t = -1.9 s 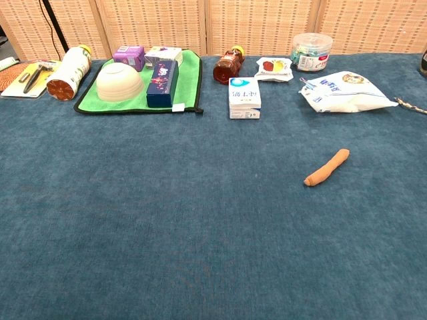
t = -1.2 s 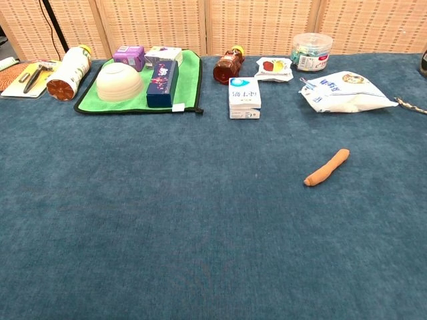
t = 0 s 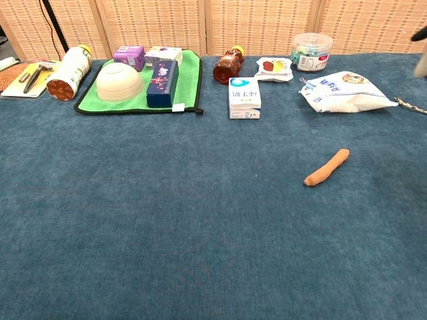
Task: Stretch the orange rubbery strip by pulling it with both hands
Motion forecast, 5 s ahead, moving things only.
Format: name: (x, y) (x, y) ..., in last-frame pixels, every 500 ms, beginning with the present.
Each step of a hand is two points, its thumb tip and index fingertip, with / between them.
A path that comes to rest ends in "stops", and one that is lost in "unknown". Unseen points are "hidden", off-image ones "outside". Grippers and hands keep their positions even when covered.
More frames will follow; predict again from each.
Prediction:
orange rubbery strip: (327, 169) (327, 169) (327, 169) (327, 169) (327, 169) (327, 169) (327, 170) (329, 162) (327, 149) (315, 136) (290, 132)
left robot hand: outside outside outside outside outside outside outside outside outside (58, 120)/(99, 78) (136, 129)/(176, 89)
right robot hand: (426, 93)/(417, 75) (382, 111)/(363, 97) (364, 127)/(350, 119) (357, 148)/(343, 140) (350, 155)/(336, 147) (350, 159)/(337, 151) (348, 164)/(336, 156) (351, 156)/(341, 148) (350, 146)/(343, 138) (339, 138)/(332, 129) (315, 135)/(309, 126)

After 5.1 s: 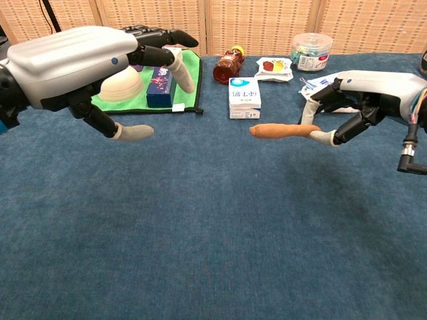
orange rubbery strip: (285, 131) (266, 127) (259, 130) (257, 132) (257, 131) (258, 133) (257, 133) (258, 131) (260, 127) (263, 125) (265, 122)
left robot hand: (152, 131)/(191, 91) (188, 134)/(220, 104) (216, 137)/(244, 105) (224, 139)/(243, 119) (227, 143)/(248, 120) (223, 138)/(247, 114) (227, 148)/(254, 121) (238, 147)/(261, 122) (239, 138)/(257, 117) (242, 134)/(252, 117) (242, 129)/(247, 114)
right robot hand: (310, 135)/(305, 126) (291, 133)/(288, 123) (286, 135)/(283, 125) (284, 136)/(281, 126) (284, 136)/(280, 126) (286, 137)/(282, 127) (284, 137)/(282, 127) (285, 138)/(282, 128) (288, 137)/(286, 128) (292, 136)/(289, 127) (295, 133)/(293, 123)

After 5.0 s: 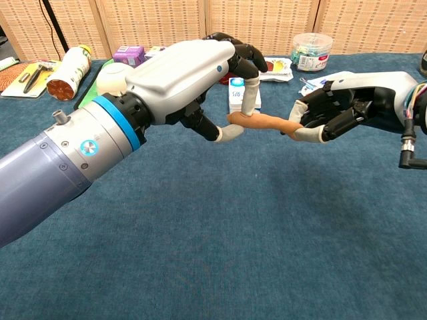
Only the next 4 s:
orange rubbery strip: (265, 122) (267, 118) (265, 117) (257, 110) (238, 97) (215, 71) (199, 55) (236, 81) (302, 132)
left robot hand: (242, 129)/(247, 114) (242, 124)/(244, 111) (237, 119)/(238, 107) (218, 103)/(219, 92) (186, 82)/(182, 72) (148, 53)/(130, 47) (121, 28)/(102, 27) (93, 8)/(74, 9) (72, 0)/(55, 0)
right robot hand: (295, 133)/(293, 123) (300, 127)/(297, 118) (302, 127)/(298, 118) (304, 126)/(300, 118) (301, 130)/(298, 121) (304, 132)/(300, 124) (309, 134)/(305, 126) (313, 137)/(309, 128) (316, 137)/(312, 129)

